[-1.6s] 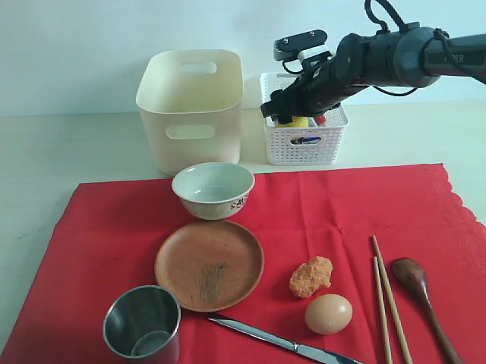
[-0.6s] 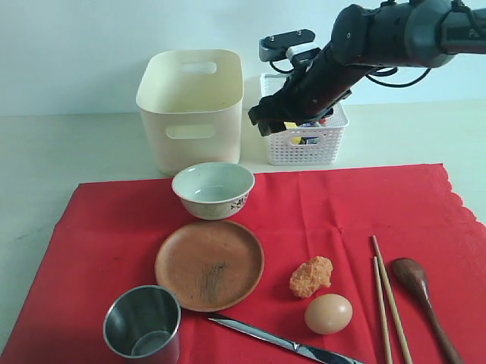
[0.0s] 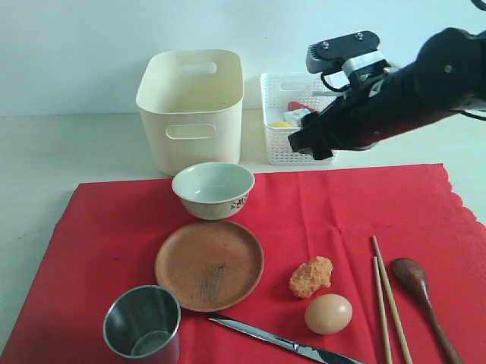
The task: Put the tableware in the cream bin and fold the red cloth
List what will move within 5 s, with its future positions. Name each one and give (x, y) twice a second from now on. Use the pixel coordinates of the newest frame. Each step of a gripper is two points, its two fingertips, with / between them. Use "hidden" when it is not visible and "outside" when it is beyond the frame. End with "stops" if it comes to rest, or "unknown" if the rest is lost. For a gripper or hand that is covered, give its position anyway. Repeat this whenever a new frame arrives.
orange fried nugget: (311, 277) (311, 277) (311, 277) (311, 277) (311, 277) hidden hidden hidden hidden (298, 221) hidden
robot's right gripper: (298, 147)/(338, 135) (340, 187)/(384, 171) (349, 238)/(392, 218) (316, 262)/(356, 238) (303, 274)/(352, 247) (277, 280)/(324, 250) (278, 287)/(325, 257) (282, 298)/(328, 267) (282, 289)/(321, 263) (284, 263)/(310, 247) (275, 191)/(301, 176)

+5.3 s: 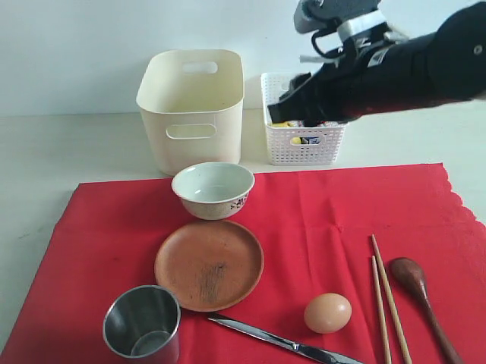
robot's right gripper: (280, 108)/(309, 98) (299, 66)/(325, 60) (281, 94)/(302, 89) (280, 96)/(300, 94) (276, 91)/(312, 93) (292, 69)/(329, 67) (330, 78)/(377, 63) (379, 117)/(431, 97) (374, 153)/(423, 132) (362, 172)/(401, 141) (361, 293)/(365, 245)

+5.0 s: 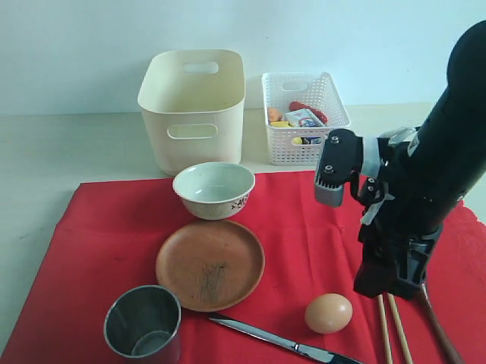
brown egg: (328, 314) (328, 314) (328, 314) (328, 314) (328, 316) (327, 311) (319, 274) (342, 241) (361, 200) (365, 158) (367, 126)
robot's right gripper: (361, 293)/(365, 245) (339, 308)/(331, 251) (339, 318)/(325, 262) (344, 340)/(325, 283) (339, 346)/(329, 307) (338, 343)/(330, 306) (312, 314)/(327, 286) (316, 270)/(338, 247) (344, 208)/(371, 185) (355, 171)/(387, 149) (342, 134)/(375, 117)

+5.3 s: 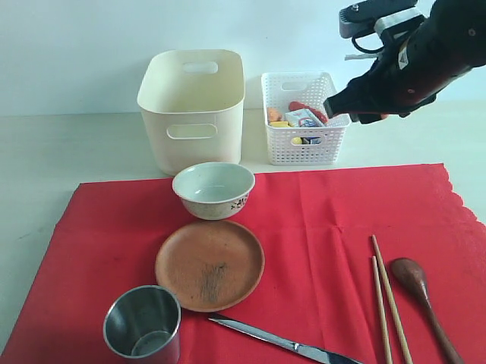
brown egg: (374, 108) hidden hidden hidden hidden (290, 106) stops
robot's right gripper: (350, 116)/(385, 105) (326, 92)/(358, 83) (302, 82)/(330, 75) (287, 96)/(311, 89) (285, 98)/(308, 91) (321, 76)/(366, 59) (359, 105)/(406, 88) (398, 123)/(454, 104) (378, 118)/(434, 104) (377, 121)/(431, 106) (378, 154)/(431, 139)

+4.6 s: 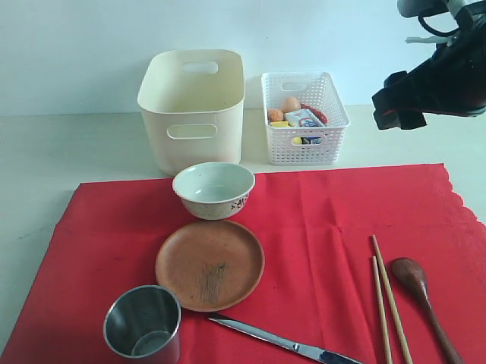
pale ceramic bowl: (213, 190) (213, 190) (213, 190) (213, 190) (213, 190) (215, 190) (216, 190) (218, 190) (219, 141) (219, 80) (219, 18)
brown wooden plate: (210, 265) (210, 265) (210, 265) (210, 265) (210, 265) (210, 265) (210, 265) (210, 265) (208, 268) (206, 272) (204, 275)
robot's right gripper: (376, 121)/(431, 106) (381, 167)/(434, 151) (383, 181)/(435, 166) (351, 185)/(401, 176) (306, 167)/(350, 164) (279, 174)/(319, 176) (252, 181)/(291, 177) (240, 197)/(273, 193) (253, 173)/(256, 173) (254, 84)/(257, 84) outside

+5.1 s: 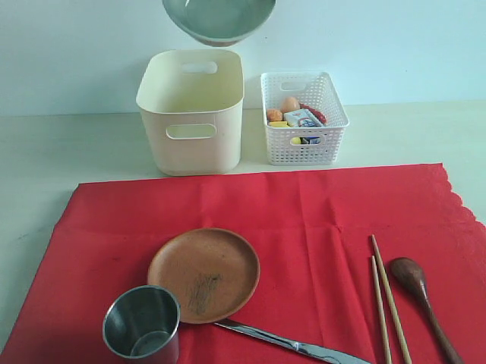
pale ceramic bowl: (219, 8) (217, 26) (214, 65) (192, 95) (195, 120) (196, 130) (197, 131) hidden hidden hidden hidden
robot's right gripper: outside (250, 18)/(253, 18) (245, 64)/(248, 64) (217, 88)/(227, 86) (202, 66)/(233, 57) (232, 96)/(261, 82) (217, 177)/(248, 164) (156, 227)/(188, 202) (148, 264)/(180, 240) (145, 298)/(177, 275) (149, 328)/(180, 301)

